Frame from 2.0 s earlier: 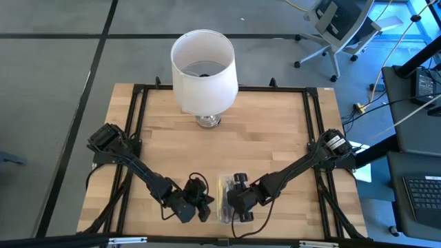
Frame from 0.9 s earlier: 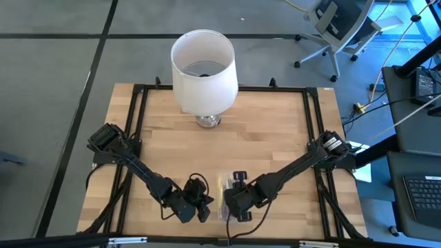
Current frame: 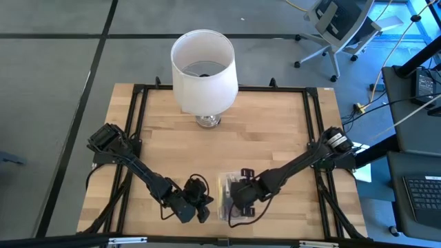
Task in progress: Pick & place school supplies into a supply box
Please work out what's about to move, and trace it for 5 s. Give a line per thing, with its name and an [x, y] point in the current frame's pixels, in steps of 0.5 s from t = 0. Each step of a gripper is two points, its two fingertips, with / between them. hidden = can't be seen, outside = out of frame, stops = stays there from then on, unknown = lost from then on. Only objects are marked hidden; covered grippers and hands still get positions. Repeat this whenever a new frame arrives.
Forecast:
clear plastic supply box: [231, 197] [229, 200] [222, 201] [220, 201] [221, 201] [221, 201] [219, 203] stops
robot's left gripper: [213, 199]/[213, 199] [227, 192]/[227, 192] [222, 194]/[222, 194] [219, 193]/[219, 193] [218, 193]/[218, 193] [218, 194]/[218, 194] [218, 194]/[218, 194] [220, 194]/[220, 194] [215, 189]/[215, 189] [198, 203]/[198, 203] [200, 208]/[200, 208]
robot's right gripper: [241, 198]/[241, 191] [236, 199]/[237, 194] [232, 201]/[233, 195] [234, 197]/[235, 191] [238, 202]/[239, 196] [234, 200]/[235, 194] [231, 200]/[232, 195] [236, 199]/[237, 194] [241, 198]/[243, 193] [235, 195]/[236, 190] [233, 192]/[235, 187]

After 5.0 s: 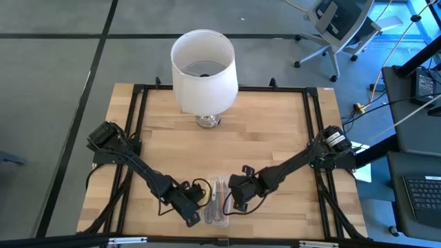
robot's left gripper: [200, 208]/[200, 208] [198, 203]/[198, 203] [203, 192]/[203, 192] [198, 192]/[198, 192] [192, 189]/[192, 189] [183, 183]/[183, 183] [181, 182]/[181, 182] [194, 178]/[194, 178] [186, 144]/[186, 144] [173, 133]/[173, 133] [173, 132]/[173, 132]
robot's right gripper: [233, 192]/[235, 187] [231, 192]/[233, 187] [233, 195]/[234, 190] [238, 190]/[239, 185] [233, 191]/[234, 186] [232, 187]/[233, 182] [238, 196]/[239, 190] [233, 203]/[232, 197] [262, 172]/[260, 166] [272, 154]/[271, 149] [272, 146]/[272, 141]

